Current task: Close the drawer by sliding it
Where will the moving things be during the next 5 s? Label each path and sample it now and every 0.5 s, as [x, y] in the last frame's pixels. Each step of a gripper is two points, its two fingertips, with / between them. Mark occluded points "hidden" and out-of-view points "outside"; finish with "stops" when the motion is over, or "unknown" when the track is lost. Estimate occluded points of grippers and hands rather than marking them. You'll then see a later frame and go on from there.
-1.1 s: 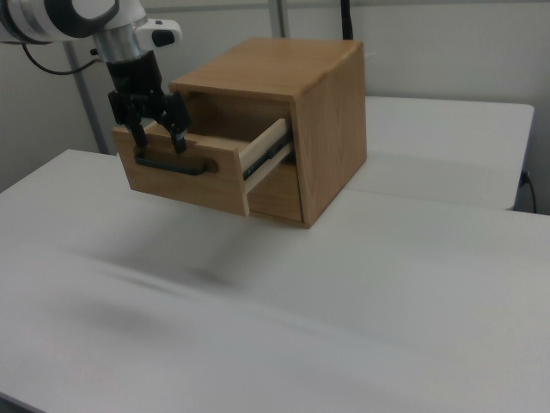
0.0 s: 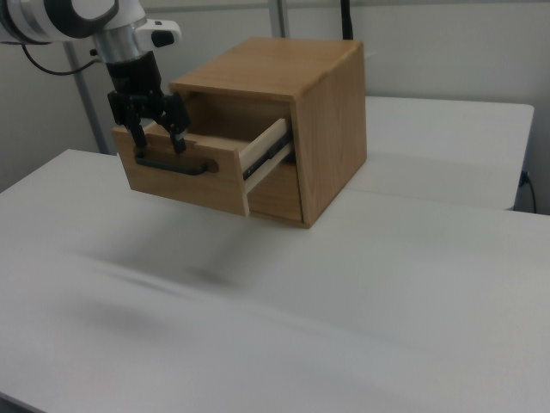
wooden drawer with black handle: [211, 153] [211, 153] [211, 153] [211, 153] [216, 150] [222, 145] [232, 137] [246, 126] [254, 119] [256, 117] [258, 115]
gripper: [181, 151]/[146, 147] [183, 156]/[142, 155] [168, 175]/[137, 175] [156, 177]/[156, 177] [164, 178]/[164, 178] [177, 171]/[176, 171] [194, 161]/[193, 161] [215, 146]/[214, 146] [229, 136]/[229, 136] stops

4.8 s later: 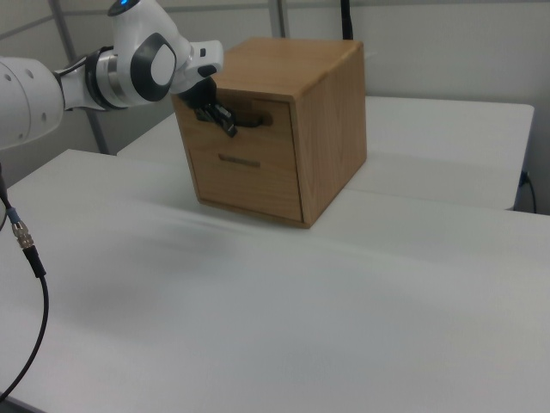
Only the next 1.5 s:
gripper: [234, 134]/[234, 134] [215, 144]/[214, 144] [177, 152]/[155, 146] [152, 158]/[123, 147]

